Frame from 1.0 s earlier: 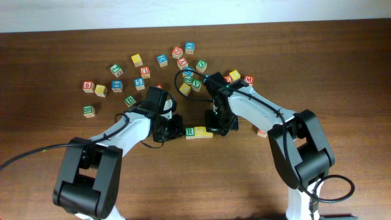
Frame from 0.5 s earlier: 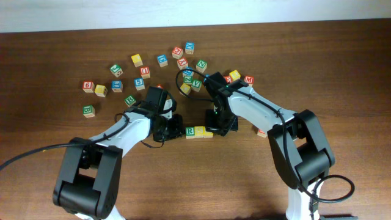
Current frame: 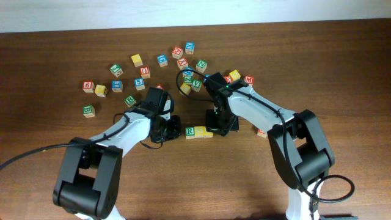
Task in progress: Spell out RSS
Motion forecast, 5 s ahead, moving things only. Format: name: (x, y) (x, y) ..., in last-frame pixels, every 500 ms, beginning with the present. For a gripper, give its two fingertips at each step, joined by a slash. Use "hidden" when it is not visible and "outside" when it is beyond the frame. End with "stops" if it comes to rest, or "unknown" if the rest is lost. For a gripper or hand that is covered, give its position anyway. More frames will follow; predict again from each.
robot's left gripper: (179, 134)/(179, 134) (144, 128)/(162, 123) (136, 130)/(164, 123) (136, 130)/(164, 123) (136, 130)/(164, 123) (136, 130)/(164, 123) (136, 130)/(164, 123) (136, 130)/(164, 123) (136, 130)/(164, 123) (136, 130)/(164, 123) (131, 124)/(161, 124)
robot's right gripper: (215, 133)/(216, 133) (250, 127)/(273, 128) (272, 165)/(306, 168) (278, 166)/(313, 169) (280, 149)/(313, 149) (276, 135)/(308, 131) stops

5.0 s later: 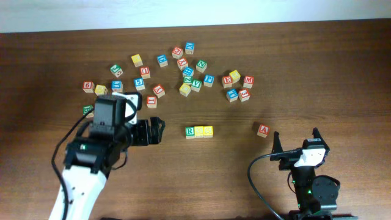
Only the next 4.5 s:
robot's left gripper: (131, 124)/(161, 124) (123, 147)/(154, 154) (111, 137)/(144, 141) (94, 140)/(128, 139) (90, 142)/(123, 138) stops

